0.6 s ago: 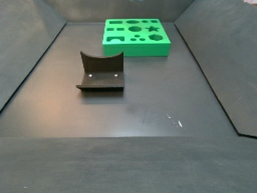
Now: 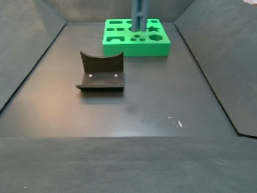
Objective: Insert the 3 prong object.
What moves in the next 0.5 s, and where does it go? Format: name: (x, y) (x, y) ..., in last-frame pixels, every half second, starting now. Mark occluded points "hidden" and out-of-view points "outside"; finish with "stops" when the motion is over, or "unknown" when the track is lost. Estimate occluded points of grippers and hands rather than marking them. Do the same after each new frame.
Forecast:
blue three-prong object: (140, 6) (139, 15)

